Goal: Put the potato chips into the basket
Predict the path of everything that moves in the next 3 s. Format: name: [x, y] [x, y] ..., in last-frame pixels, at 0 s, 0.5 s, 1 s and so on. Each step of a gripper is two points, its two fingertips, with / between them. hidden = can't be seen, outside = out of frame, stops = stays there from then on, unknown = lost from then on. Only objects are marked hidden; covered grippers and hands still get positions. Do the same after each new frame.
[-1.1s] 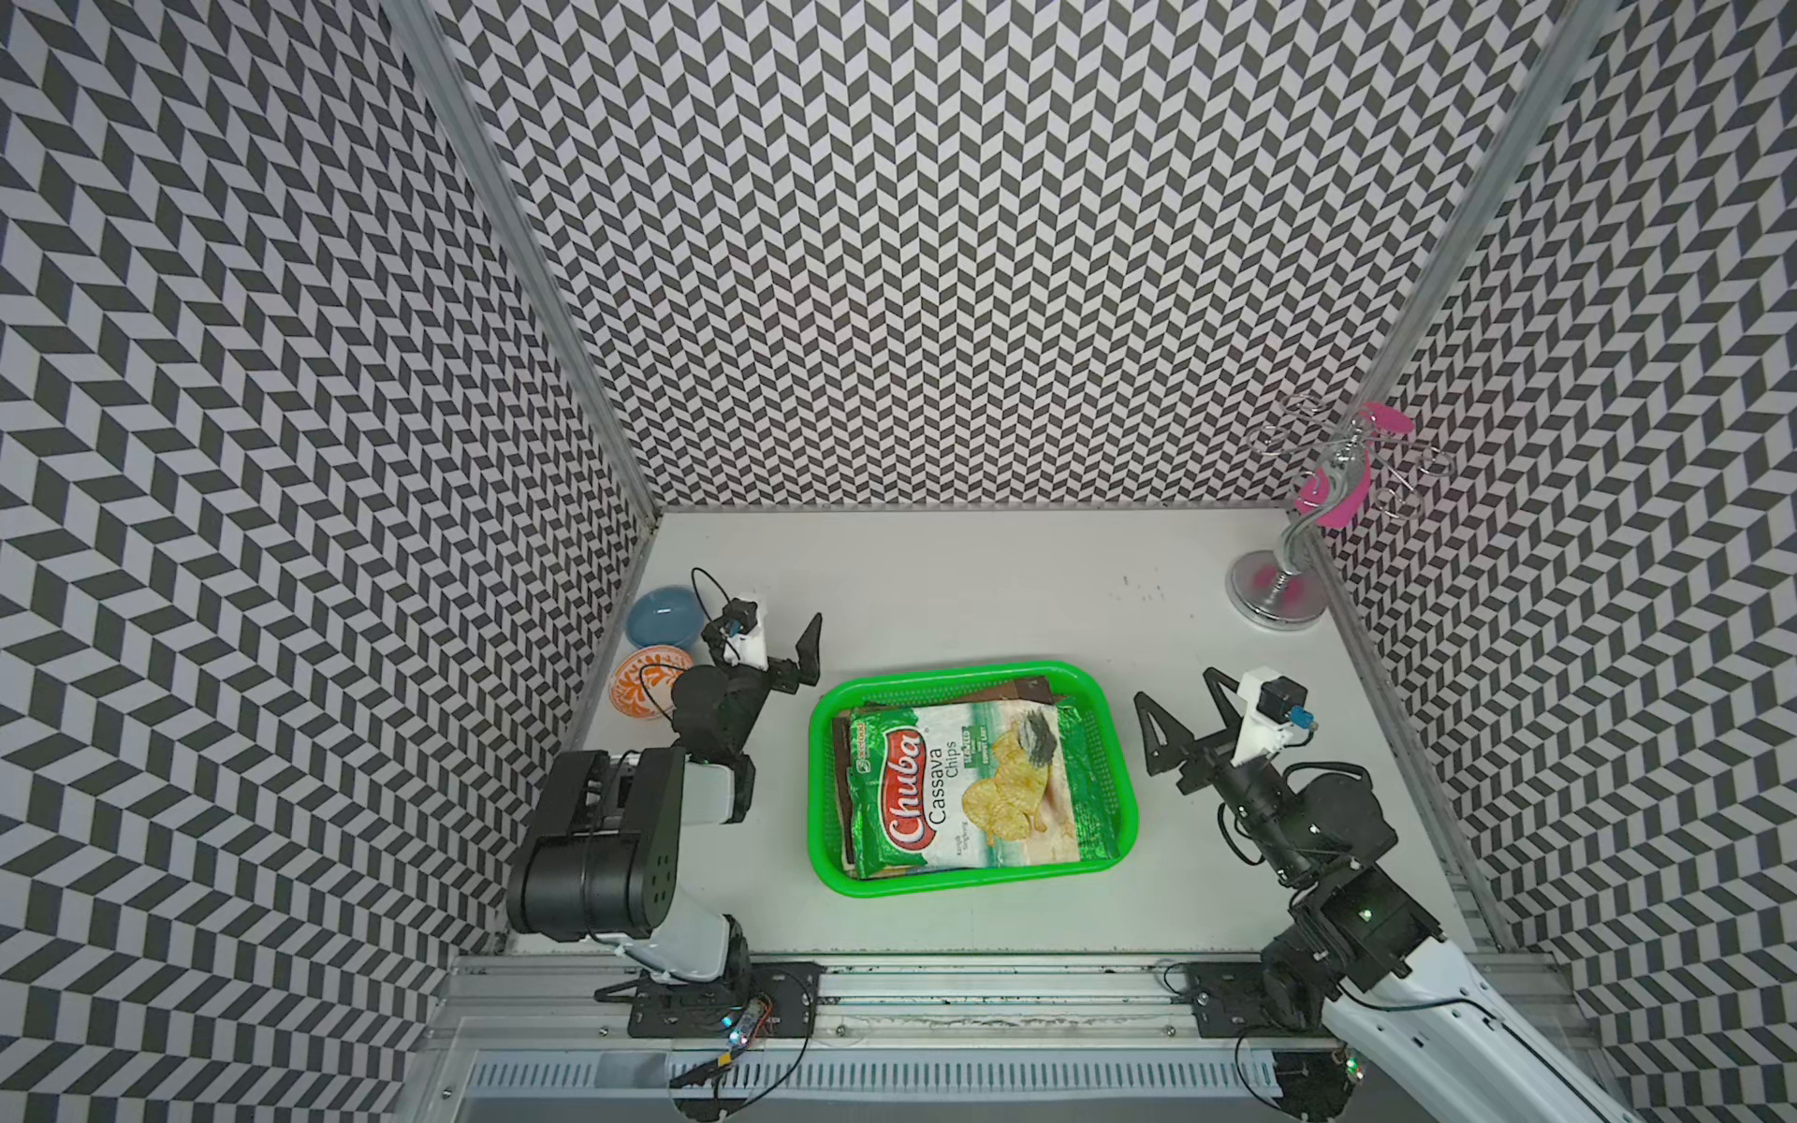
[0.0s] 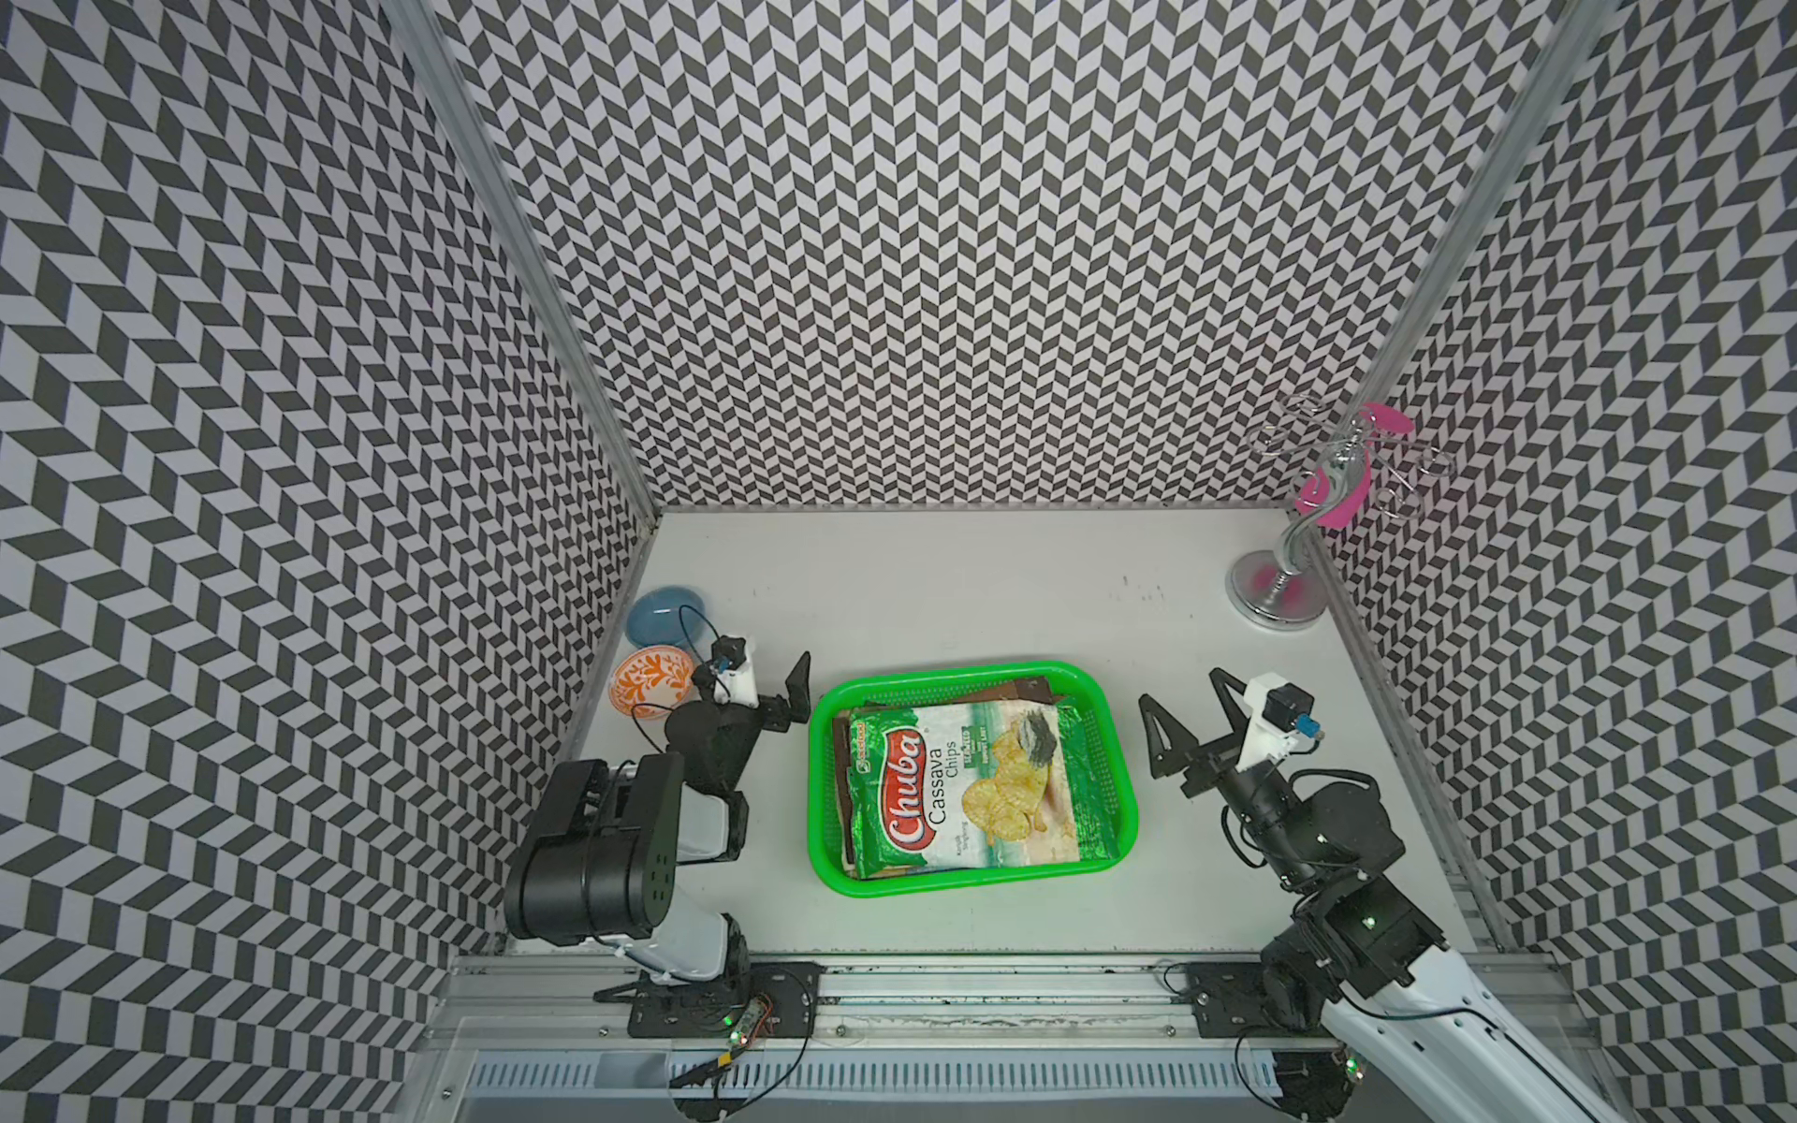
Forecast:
robot's right gripper: [1141, 697]/[1208, 673] [1133, 620]/[1208, 607] [1182, 646]/[1256, 648] [1180, 660]/[1250, 659] [1179, 635]/[1249, 632] [1179, 635]/[1249, 632] unknown

